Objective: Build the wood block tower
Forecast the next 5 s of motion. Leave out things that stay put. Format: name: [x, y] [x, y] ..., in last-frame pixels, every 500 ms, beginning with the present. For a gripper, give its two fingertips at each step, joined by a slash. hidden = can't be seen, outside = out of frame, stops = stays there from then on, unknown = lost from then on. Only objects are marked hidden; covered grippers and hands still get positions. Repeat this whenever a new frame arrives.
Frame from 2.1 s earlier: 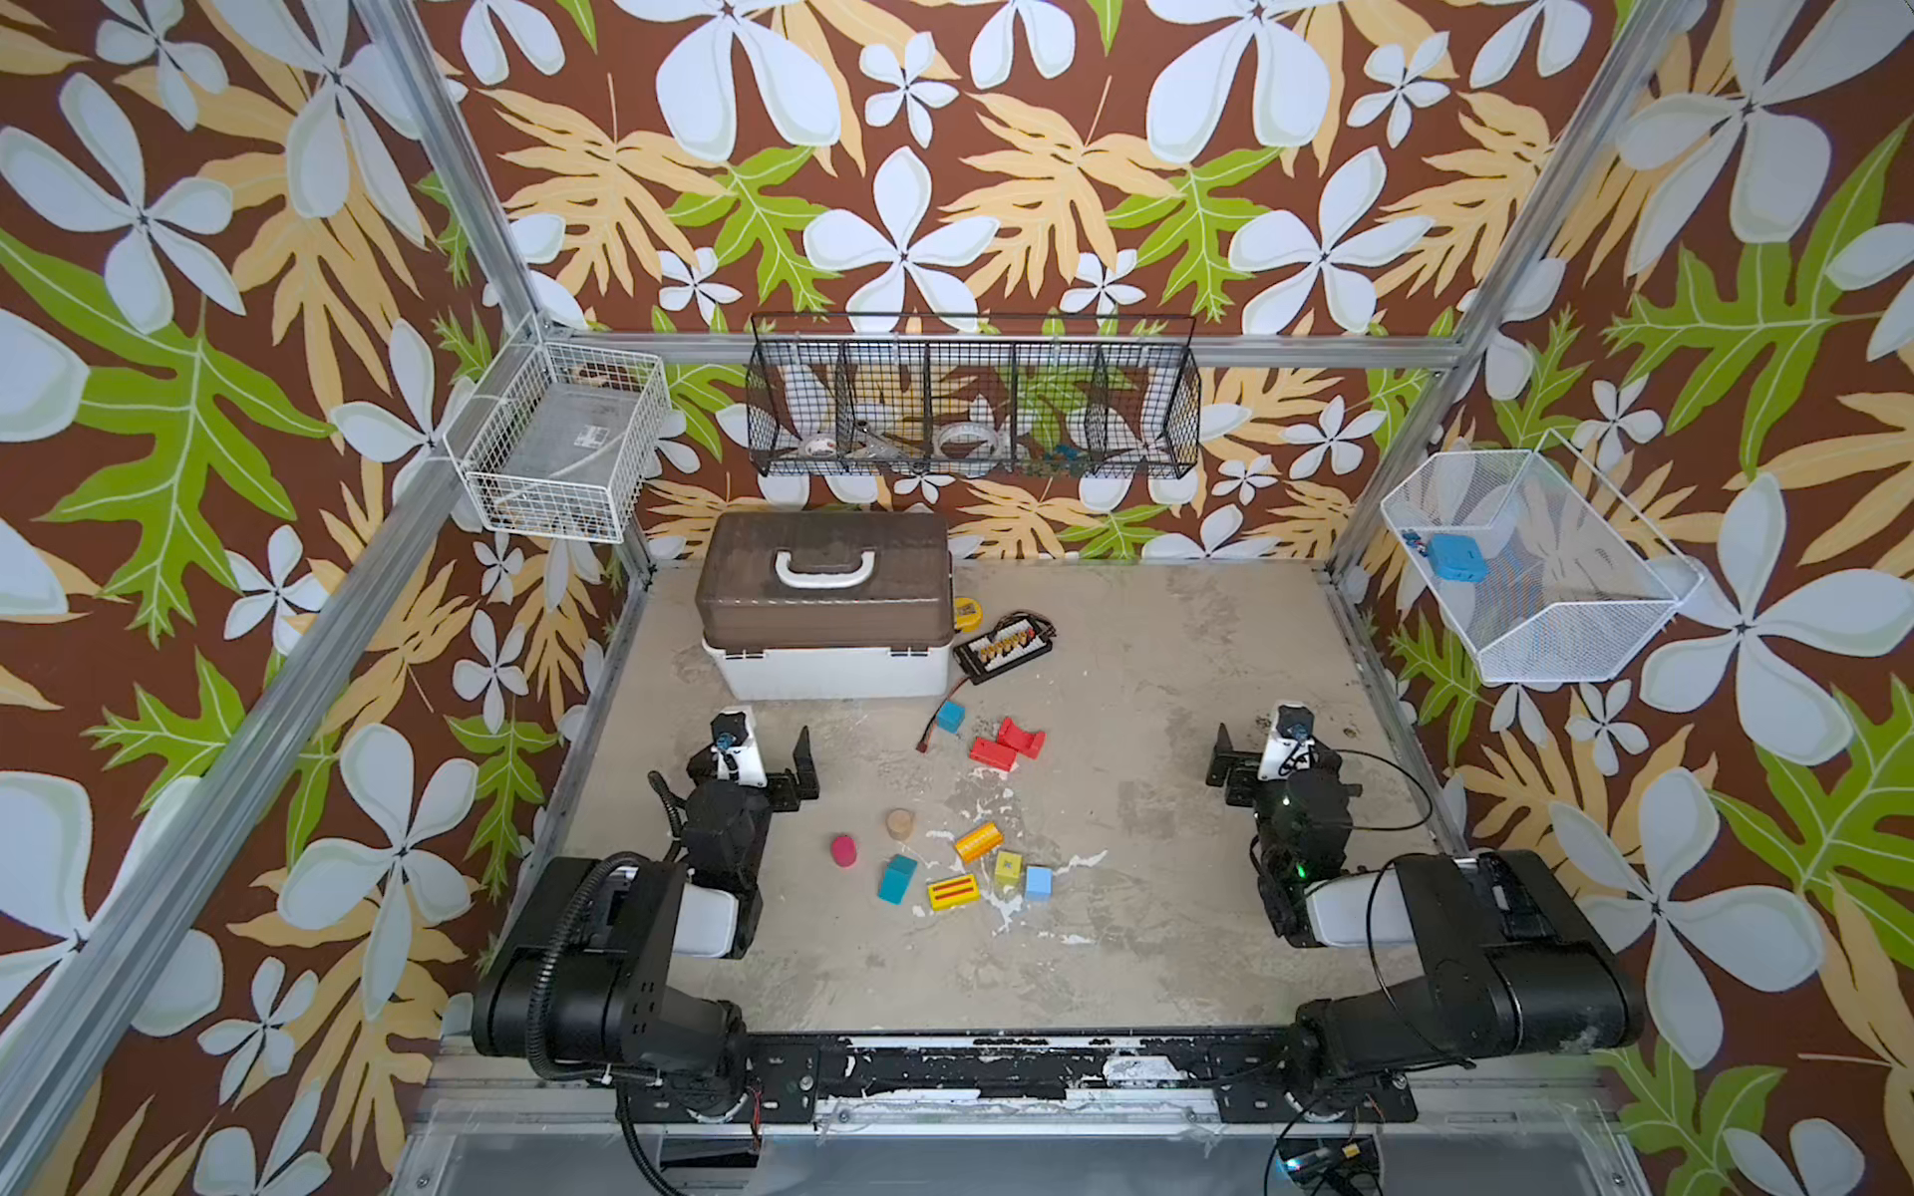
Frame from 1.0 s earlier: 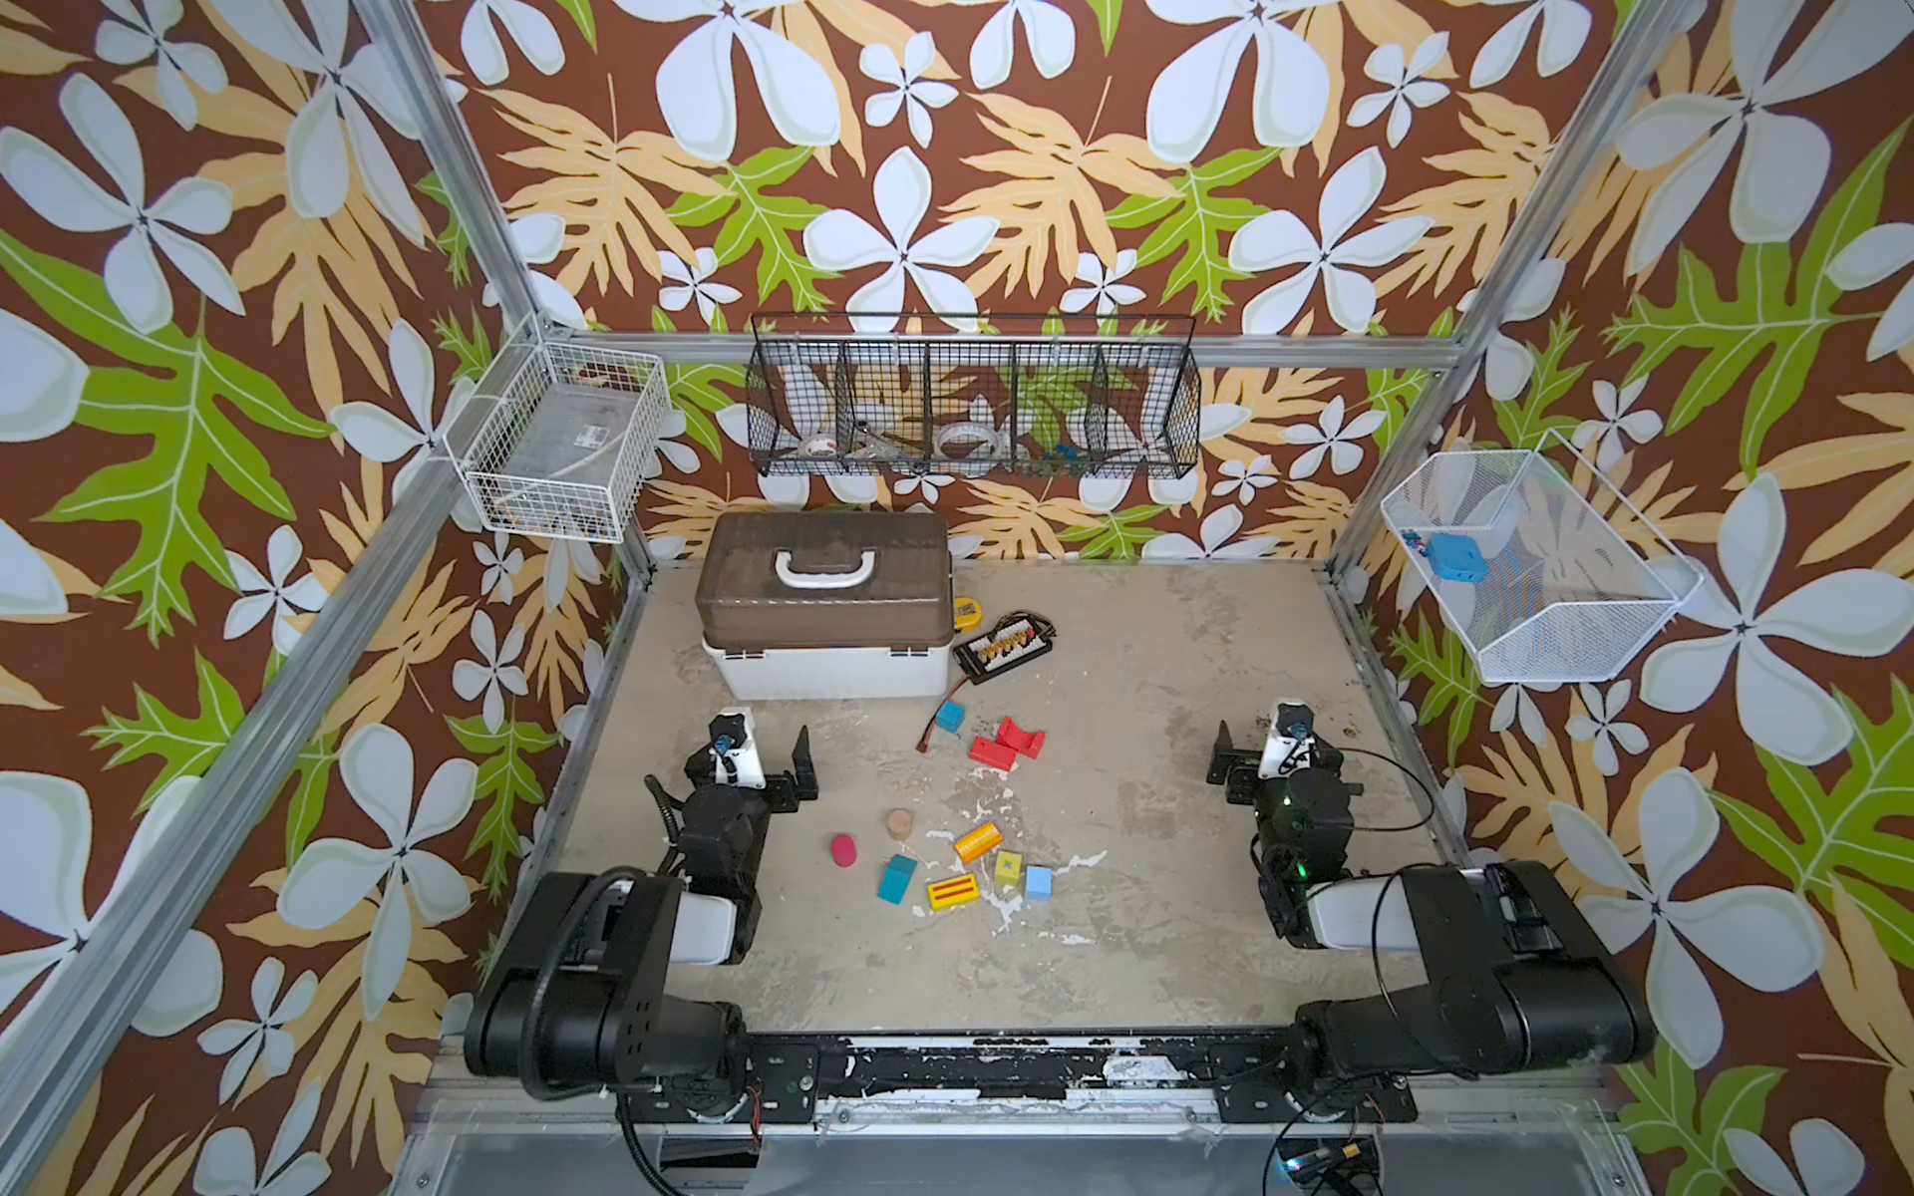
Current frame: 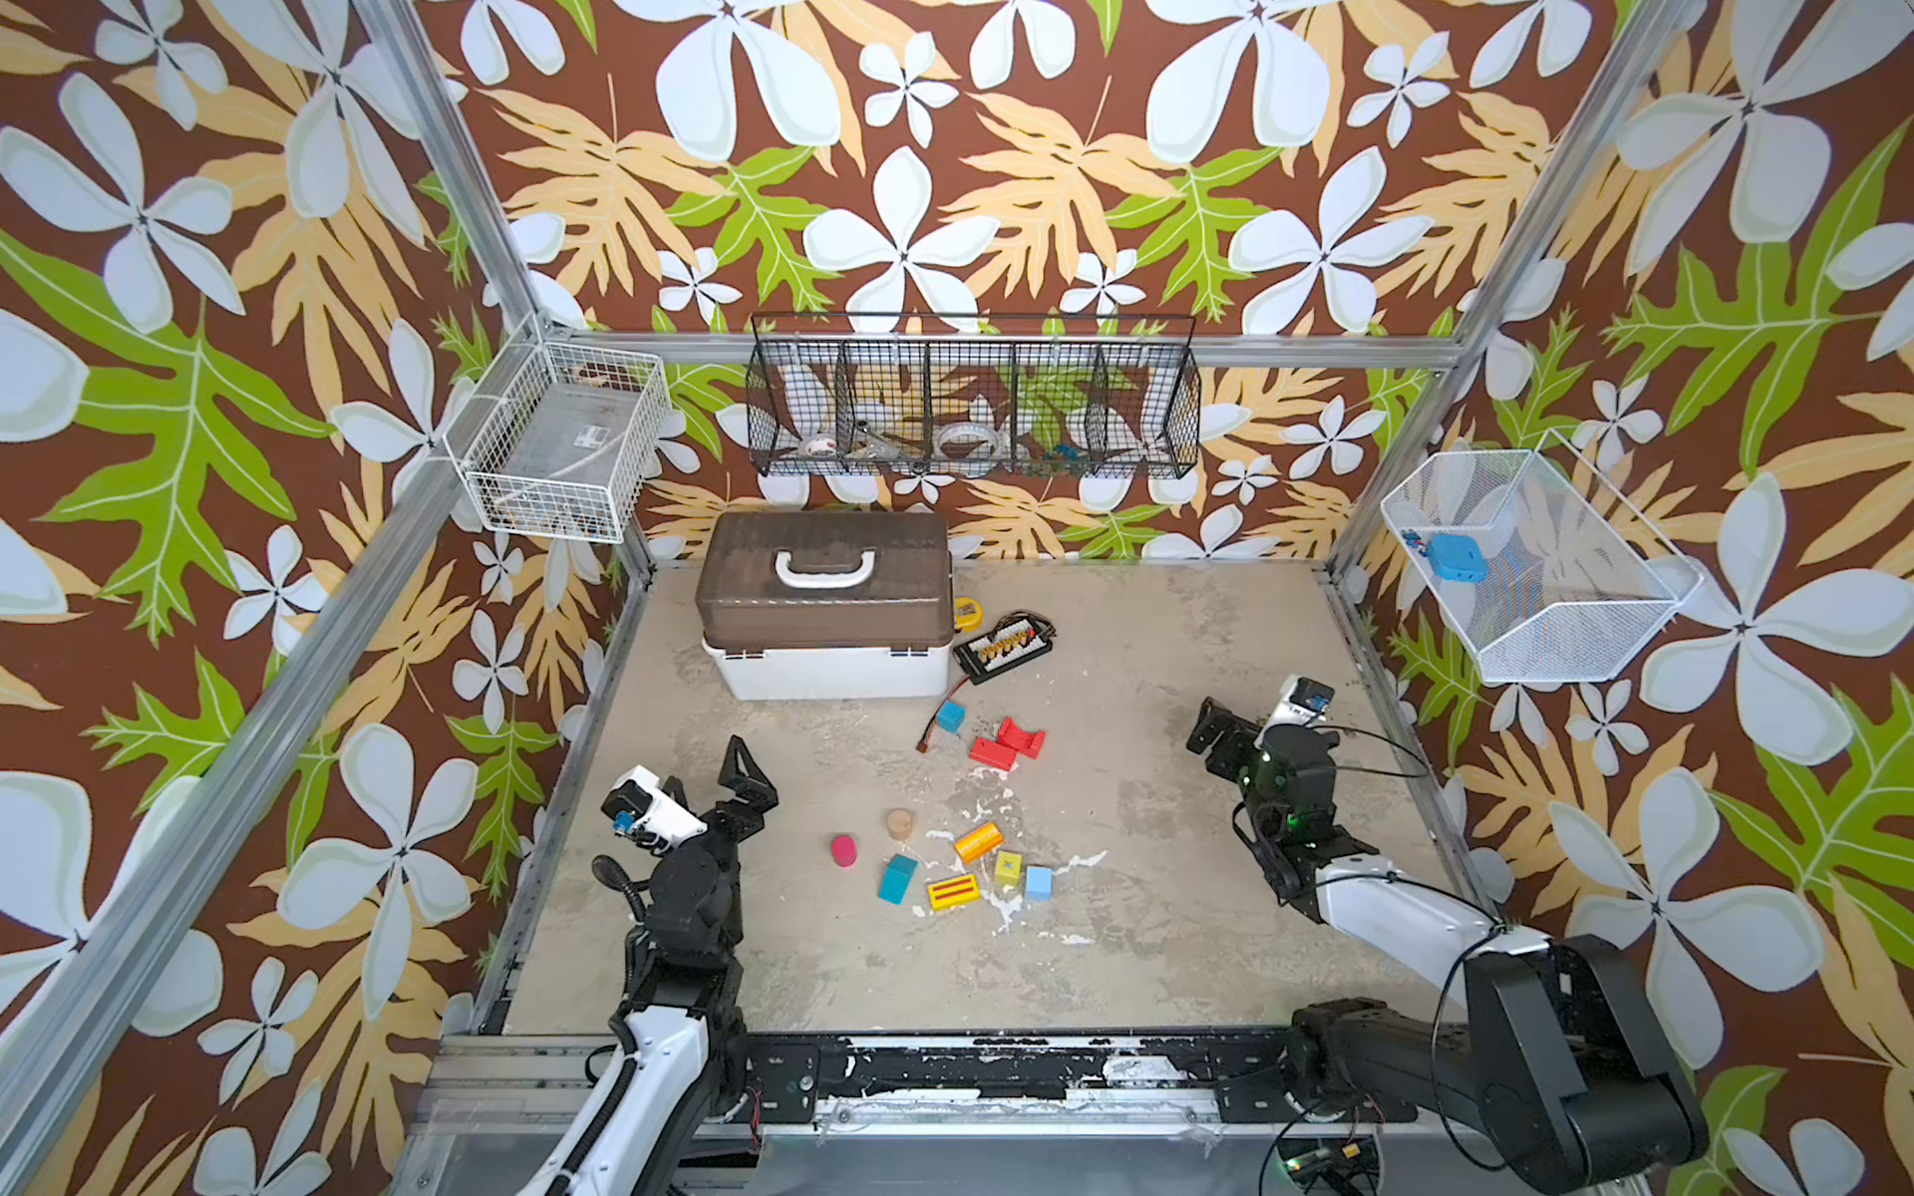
robot's left gripper: [676, 780]/[737, 741] [701, 762]/[761, 720] [711, 757]/[770, 716] [712, 756]/[772, 716] [713, 757]/[773, 717] stops
robot's right gripper: [1204, 702]/[1270, 730] [1035, 736]/[1094, 742] [979, 753]/[1038, 753] [969, 754]/[1025, 754] [964, 750]/[1012, 748] [977, 758]/[1028, 755] [1003, 772]/[1061, 770] [1005, 758]/[1062, 756] [1023, 754]/[1074, 753] [1044, 764]/[1088, 764] [1095, 744]/[1141, 753]

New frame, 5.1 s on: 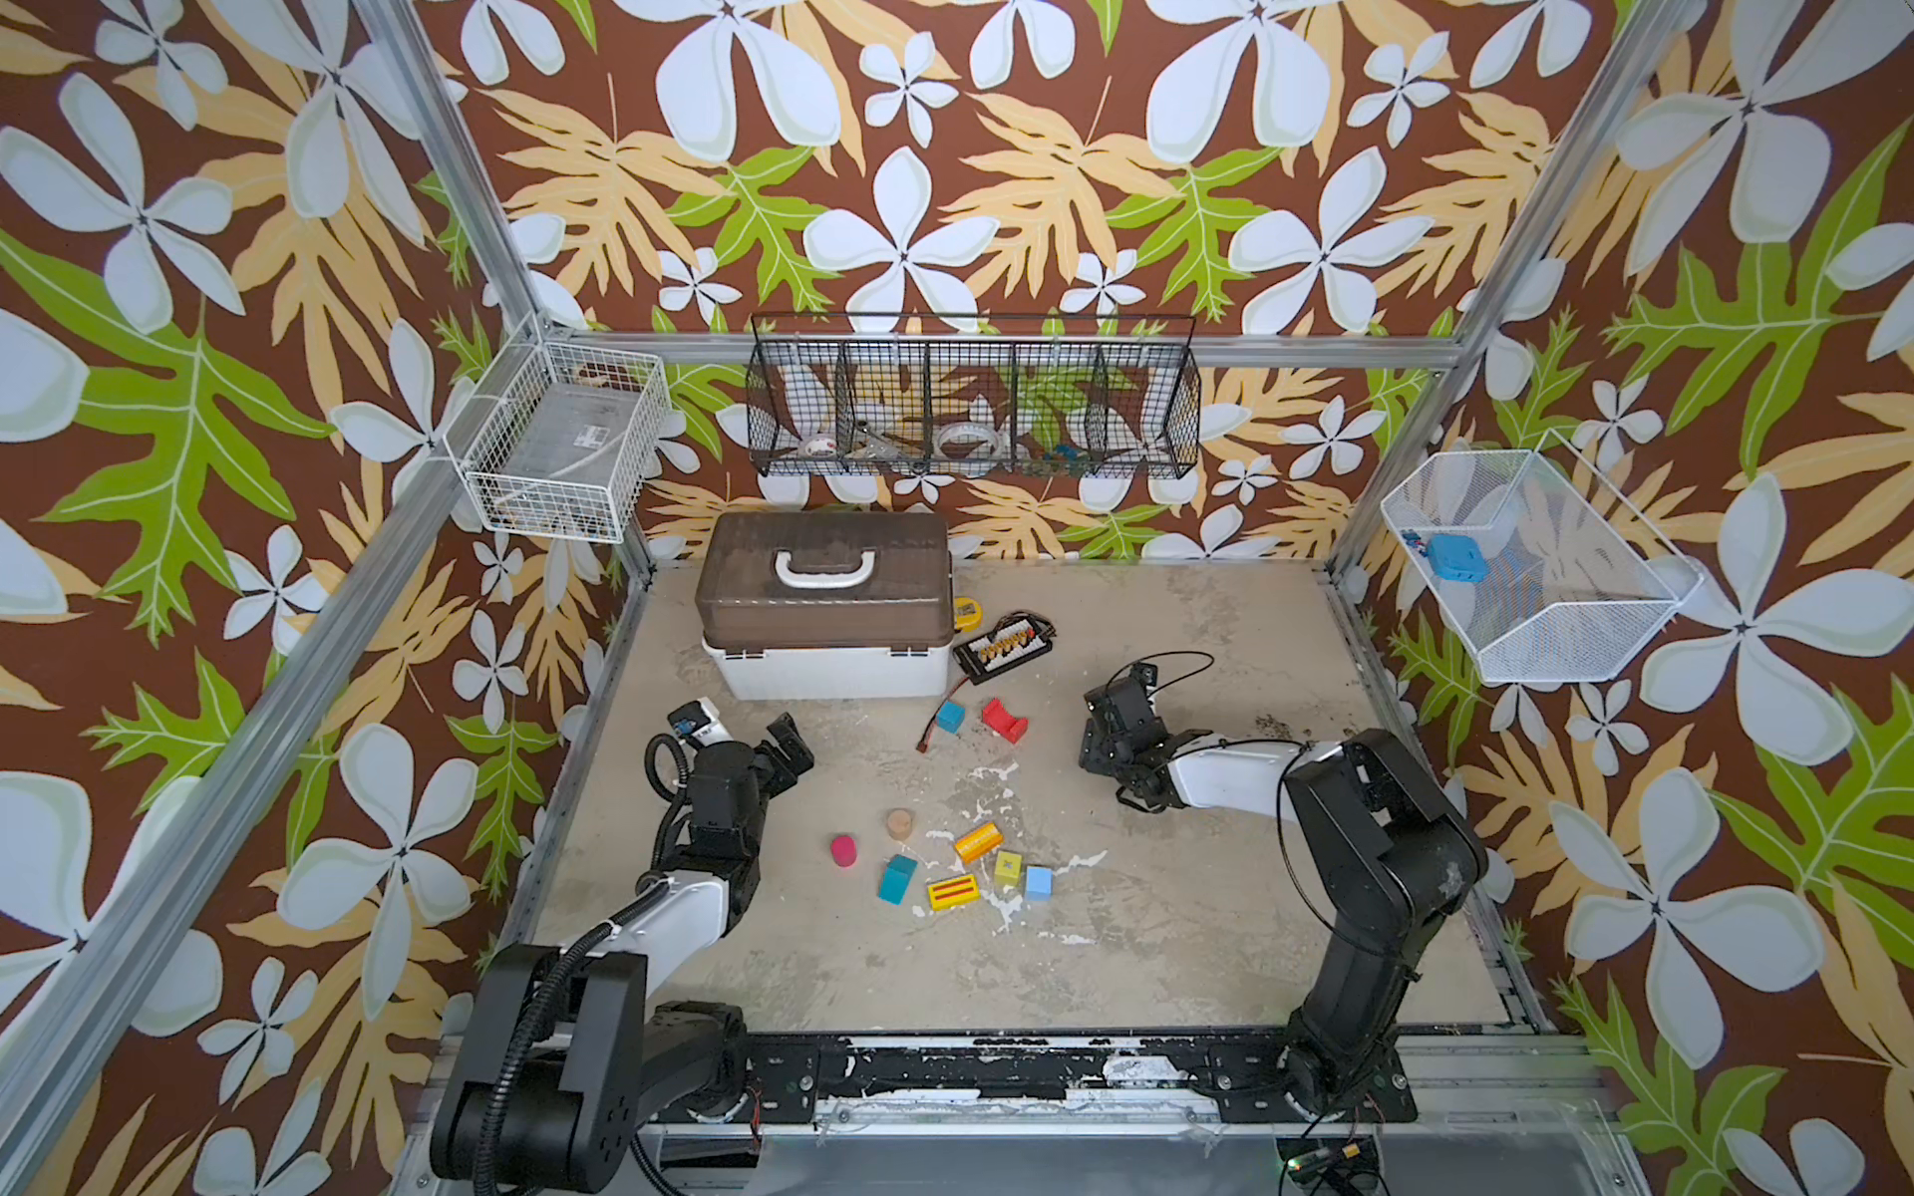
robot's left gripper: [726, 753]/[788, 717] [727, 753]/[788, 718] [727, 754]/[789, 718] [727, 754]/[789, 718] [730, 756]/[790, 719] [790, 757]/[829, 715] [773, 788]/[818, 752] stops
robot's right gripper: [1094, 743]/[1143, 753] [1088, 748]/[1142, 756] [1078, 757]/[1129, 761] [1073, 776]/[1129, 779] [946, 838]/[1006, 815] [958, 872]/[1015, 841] [931, 912]/[981, 881] [921, 919]/[975, 885] [923, 918]/[972, 887] [917, 909]/[957, 883] [928, 895]/[965, 871]

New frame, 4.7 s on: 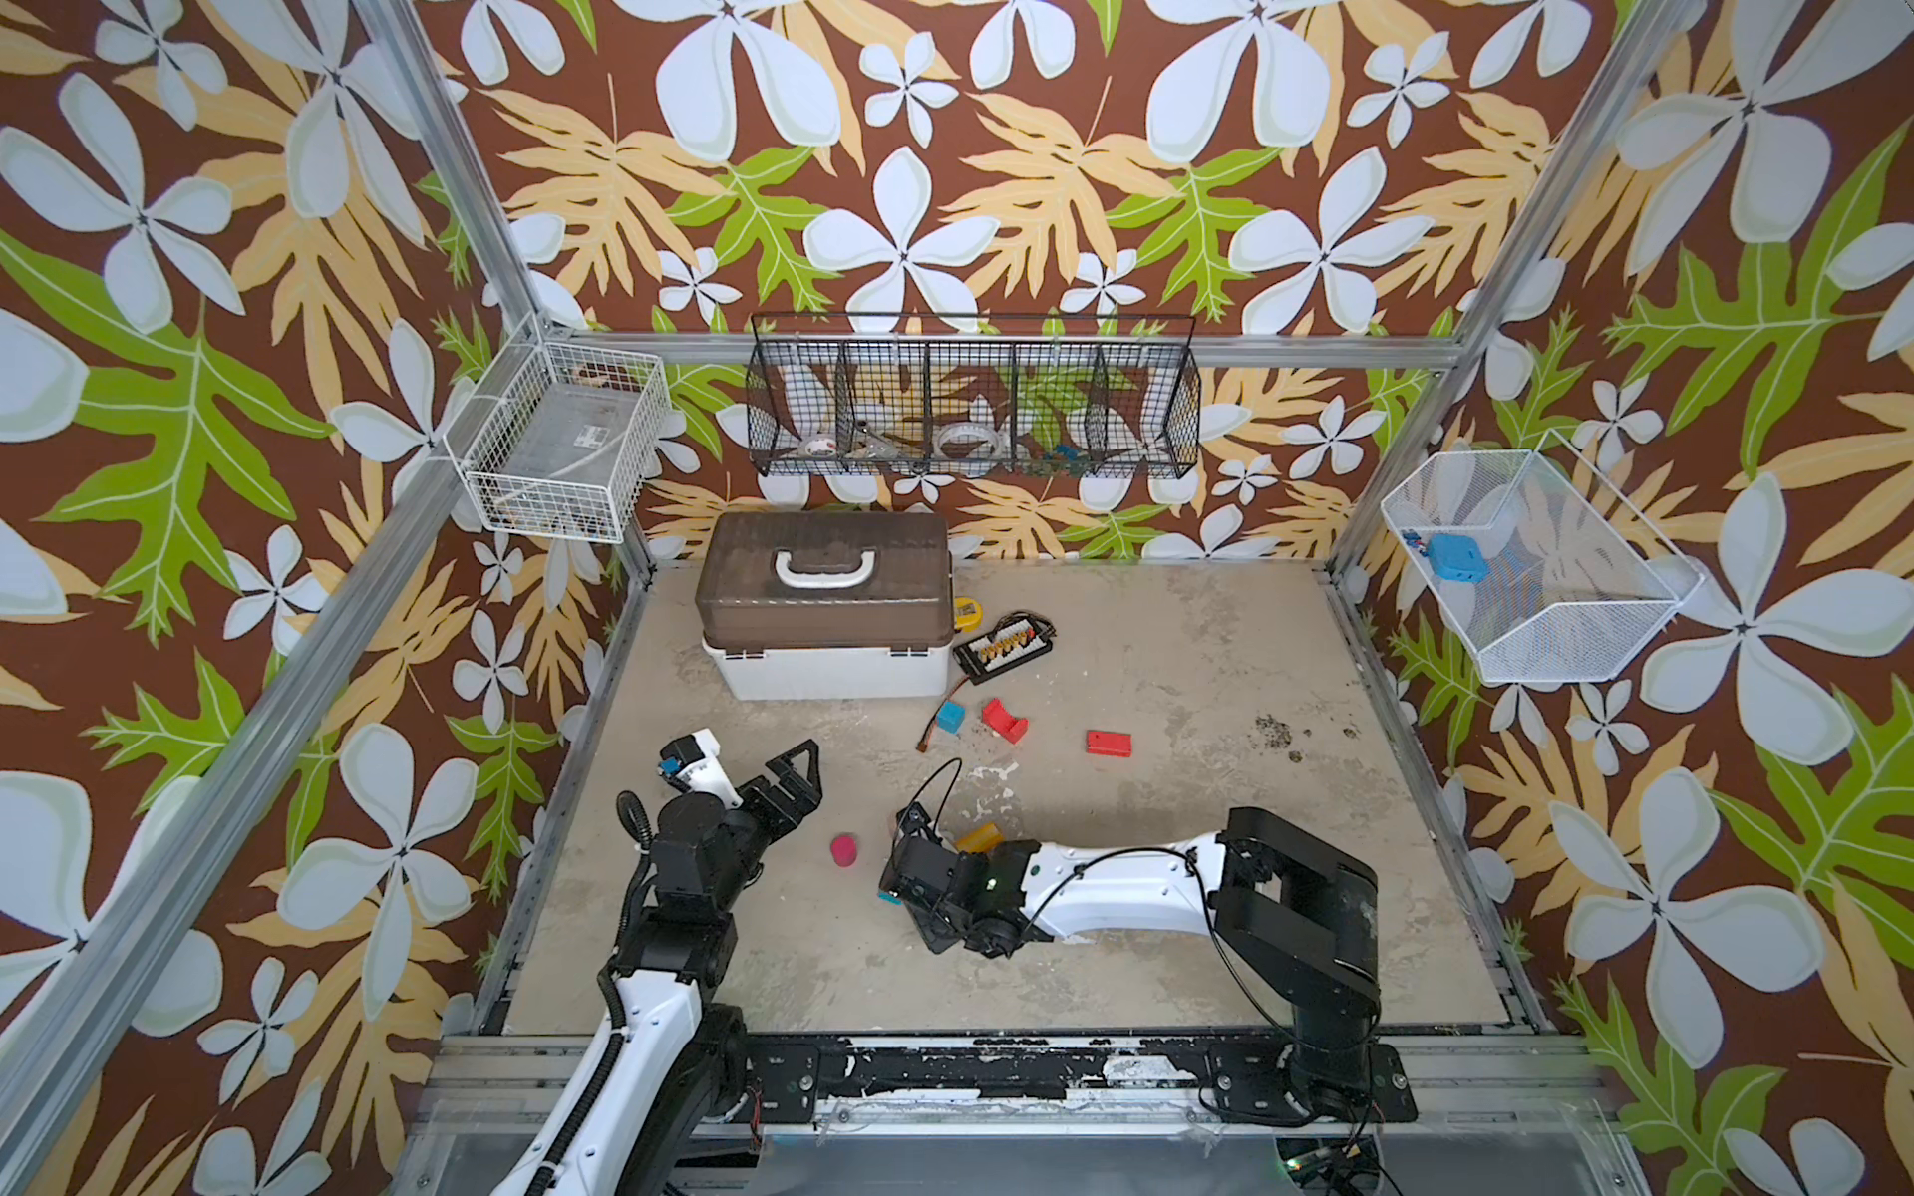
robot's right gripper: [922, 909]/[958, 885] [955, 862]/[994, 840] [1058, 791]/[1099, 786] [1074, 791]/[1114, 789] [1084, 790]/[1123, 790] [1087, 779]/[1126, 781] stops

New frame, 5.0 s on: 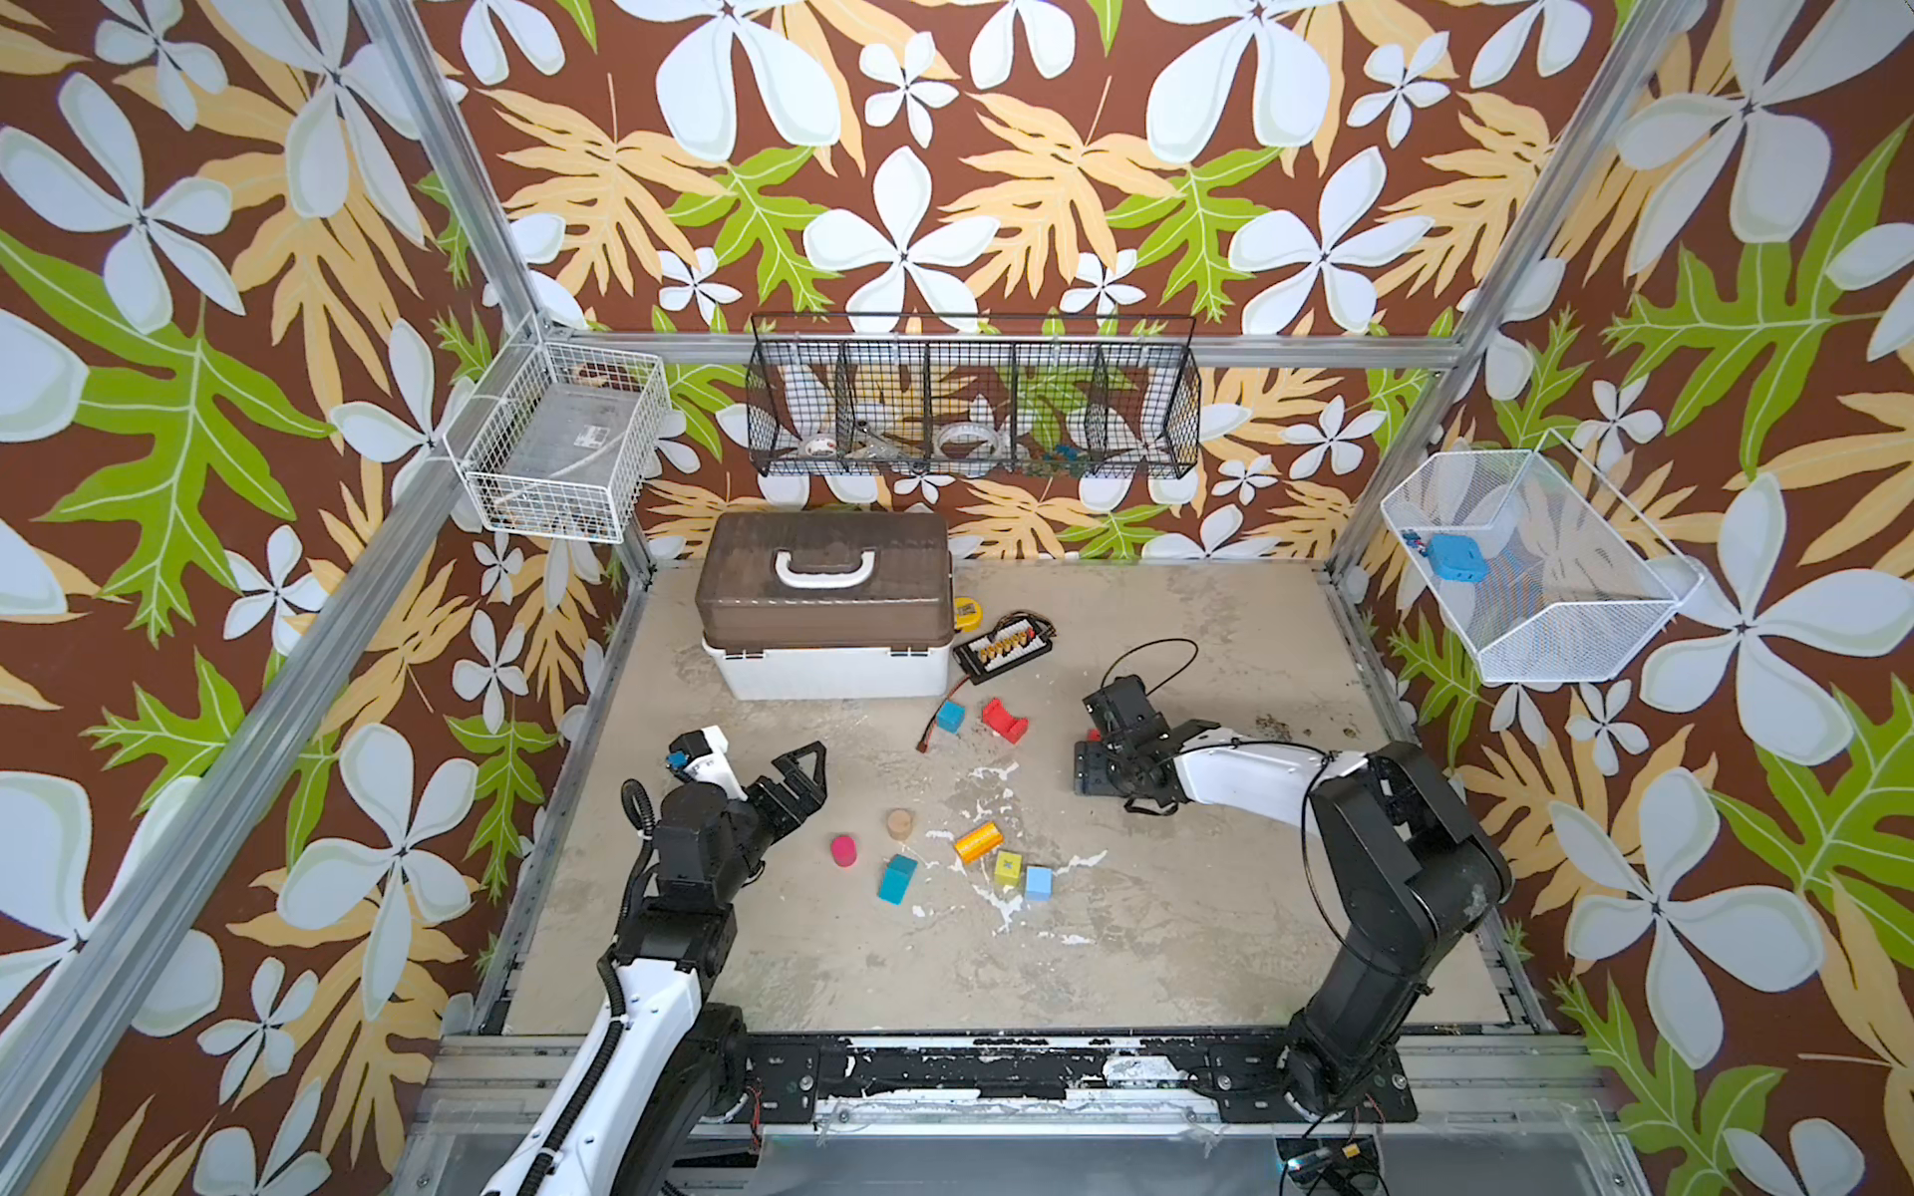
robot's left gripper: [774, 781]/[821, 747] [788, 839]/[841, 802] [734, 818]/[791, 786] stops
robot's right gripper: [1083, 772]/[1139, 774] [1053, 793]/[1118, 791] [976, 831]/[1035, 814] [964, 865]/[1025, 839] [964, 864]/[1024, 840] [995, 839]/[1057, 823] [1032, 827]/[1094, 820] [1067, 827]/[1131, 826] [1053, 814]/[1116, 816] [1027, 812]/[1078, 811] [1043, 808]/[1075, 807]

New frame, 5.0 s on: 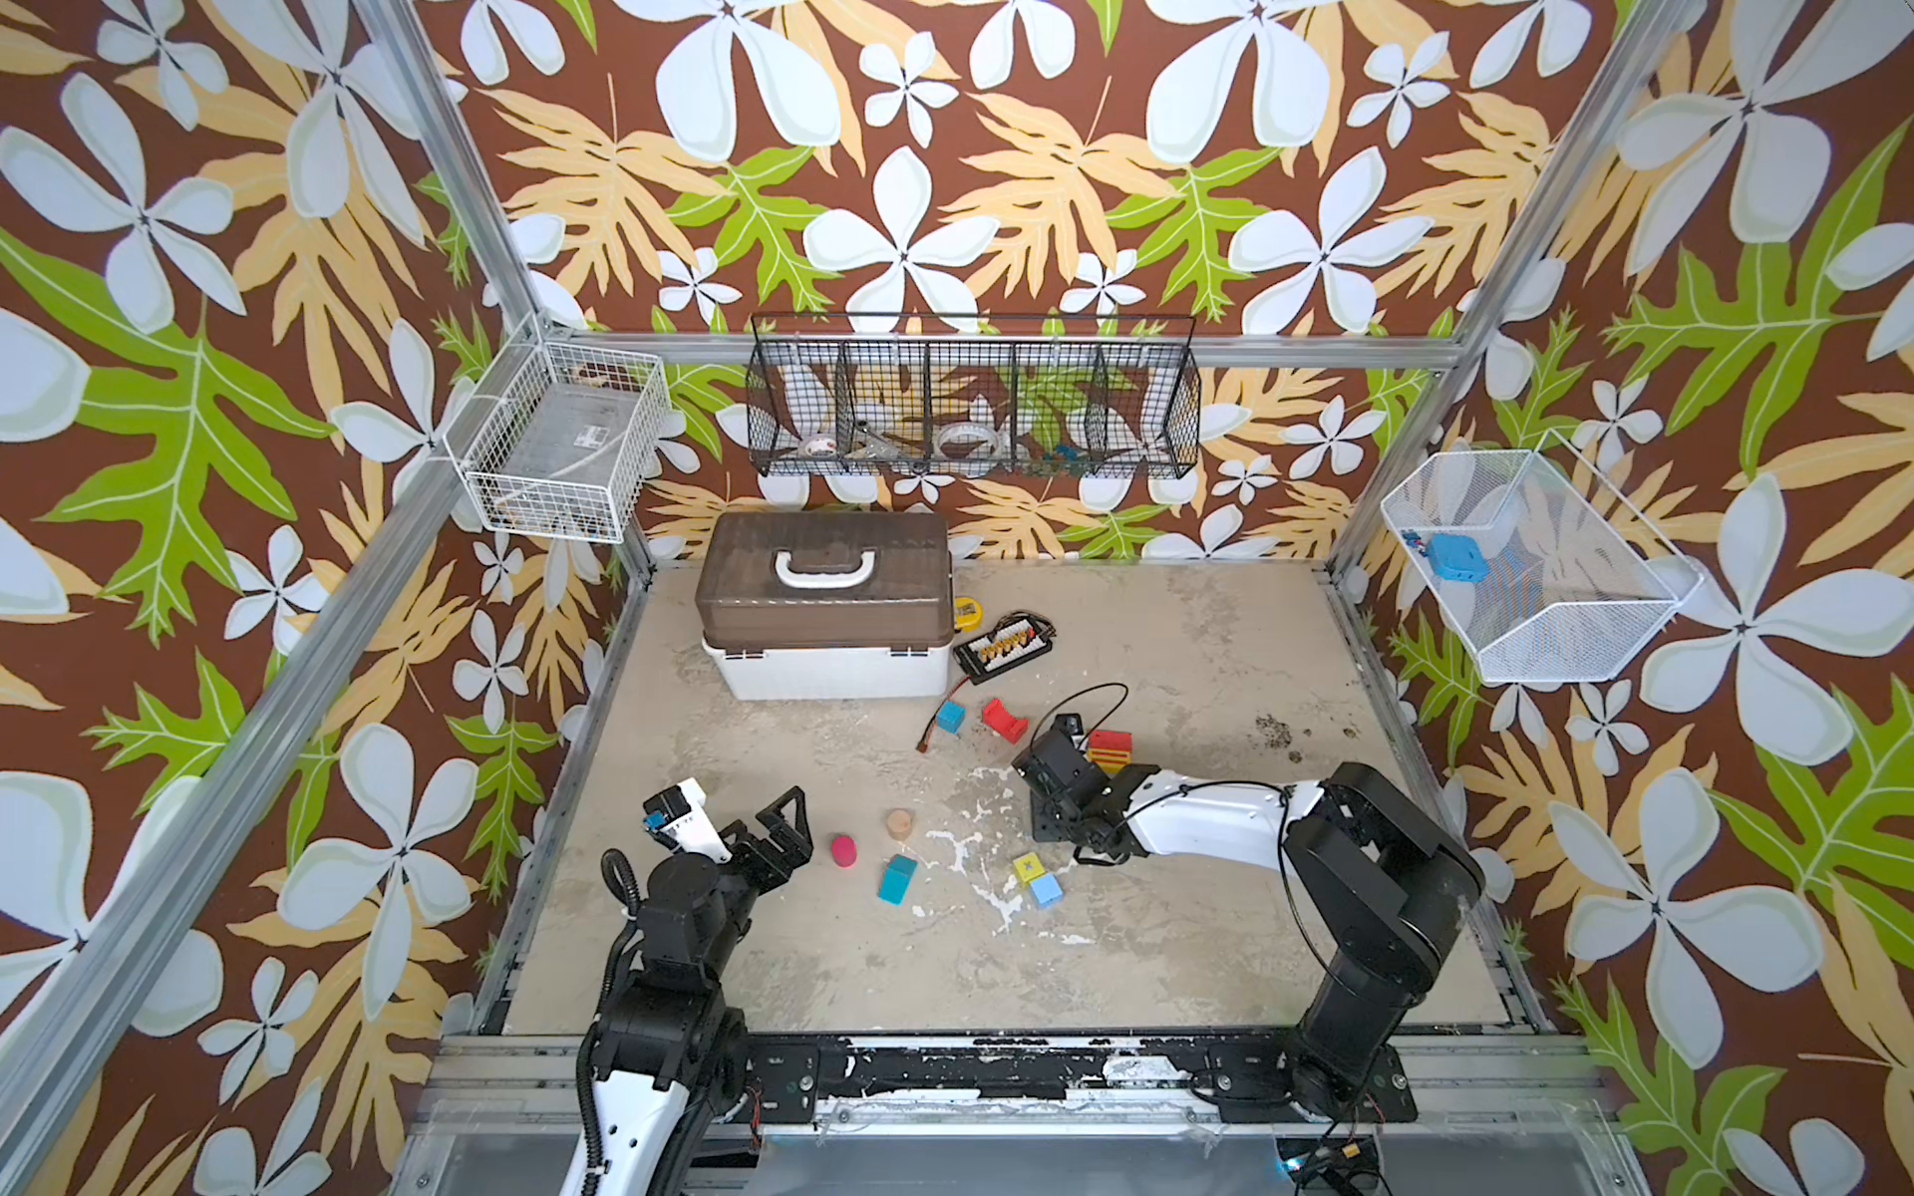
robot's left gripper: [745, 824]/[801, 793] [746, 824]/[801, 793] [746, 823]/[802, 793] [746, 824]/[802, 793] [746, 825]/[802, 793] [747, 825]/[802, 794] [747, 825]/[803, 794] [750, 825]/[805, 794] [769, 818]/[824, 798] [813, 810]/[862, 811] [810, 809]/[860, 809]
robot's right gripper: [1043, 808]/[1075, 807] [1055, 812]/[1083, 810] [1093, 836]/[1118, 836] [1098, 845]/[1144, 846] [1039, 903]/[1092, 882] [1022, 906]/[1061, 887] [1039, 896]/[1055, 889] [1086, 841]/[1105, 838] [1124, 769]/[1142, 771] [1116, 753]/[1134, 754] [1113, 747]/[1131, 748]

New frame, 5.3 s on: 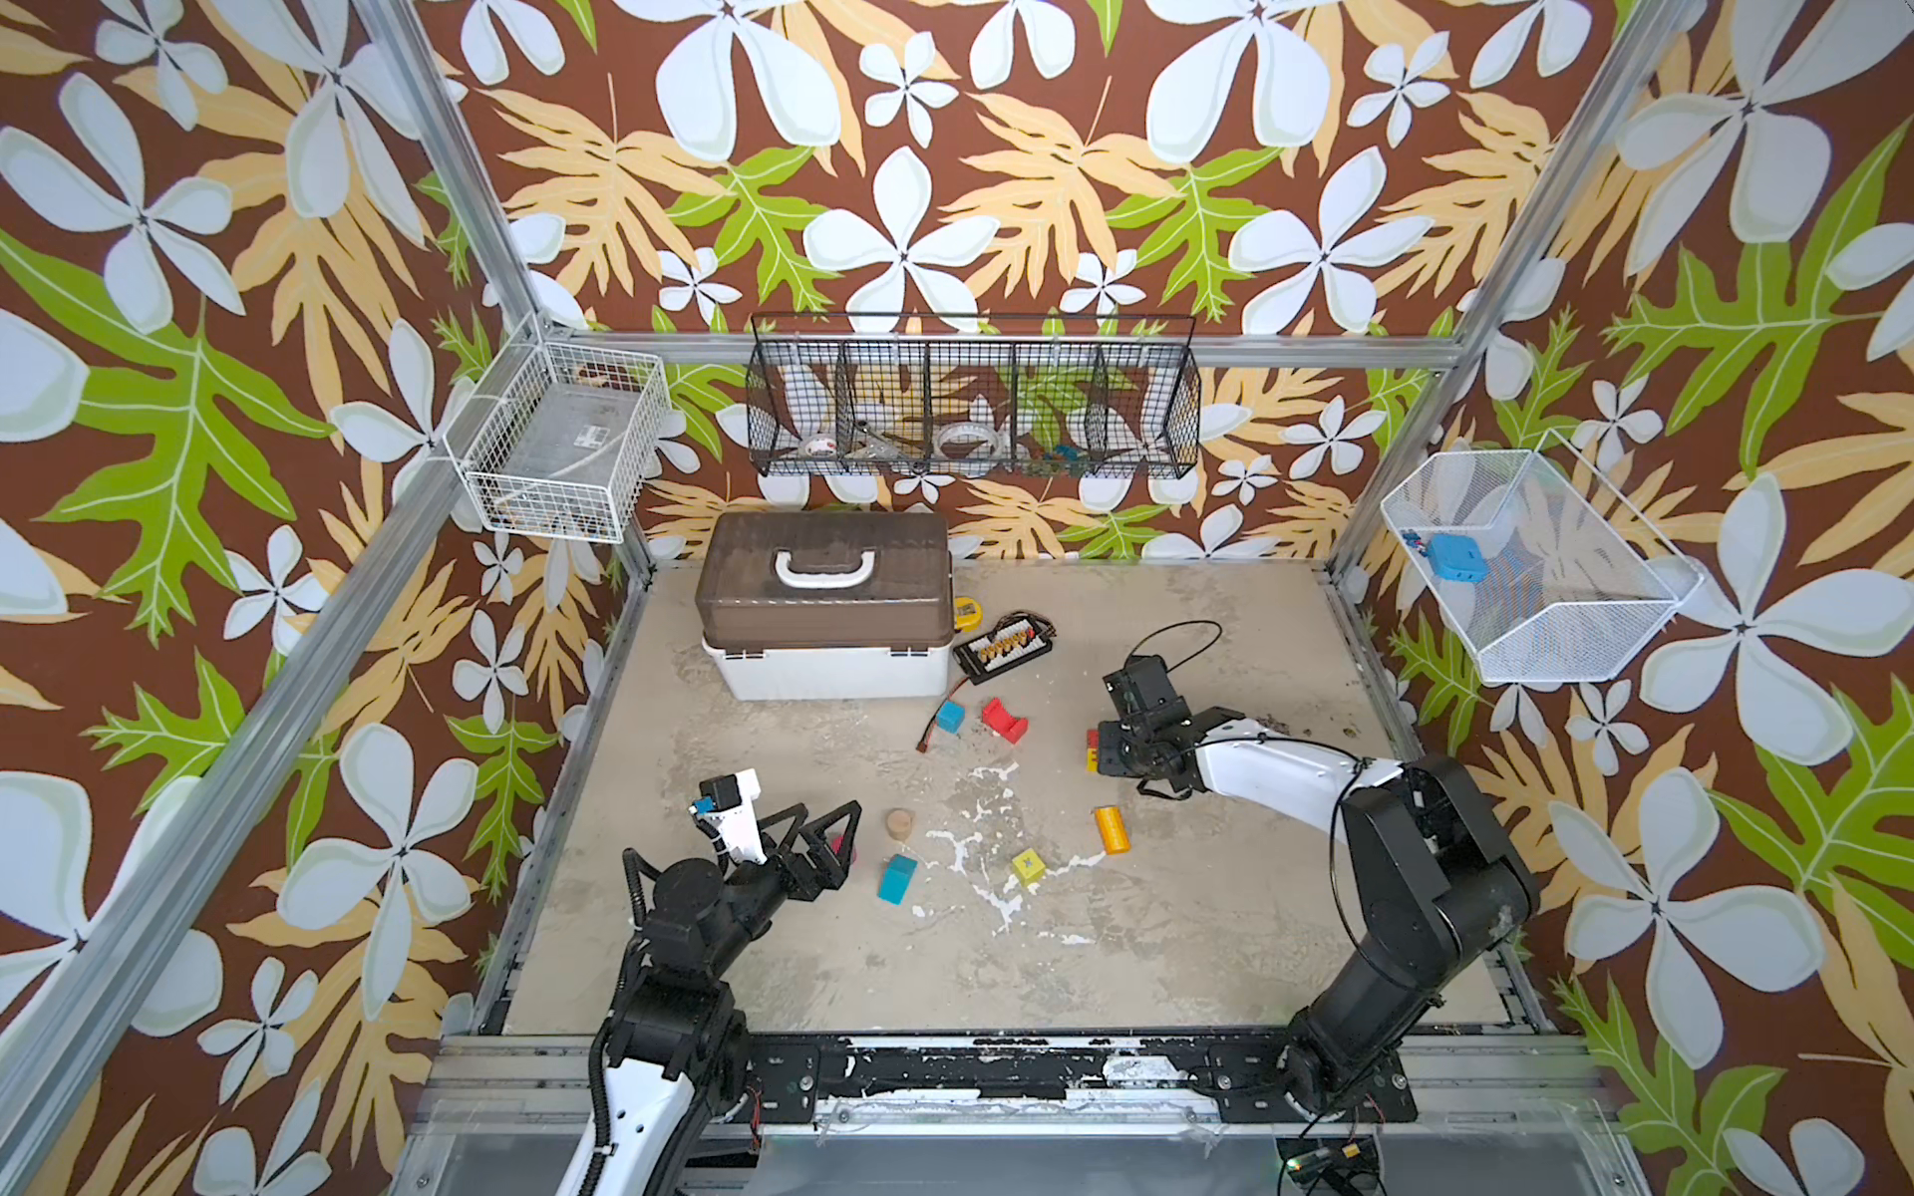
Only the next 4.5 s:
robot's left gripper: [807, 809]/[858, 807] [806, 808]/[857, 807] [805, 808]/[857, 806] [805, 808]/[857, 806] [804, 808]/[856, 806] [788, 810]/[840, 799] [783, 807]/[833, 793] [843, 770]/[890, 764] [933, 724]/[977, 730] [939, 715]/[977, 721]
robot's right gripper: [1112, 749]/[1129, 750] [1112, 751]/[1128, 752] [1113, 748]/[1129, 750] [1106, 748]/[1132, 750] [1108, 741]/[1138, 744] [1089, 728]/[1138, 732] [1113, 722]/[1167, 727] [1217, 739]/[1279, 759] [1214, 721]/[1273, 741] [1207, 721]/[1266, 739]

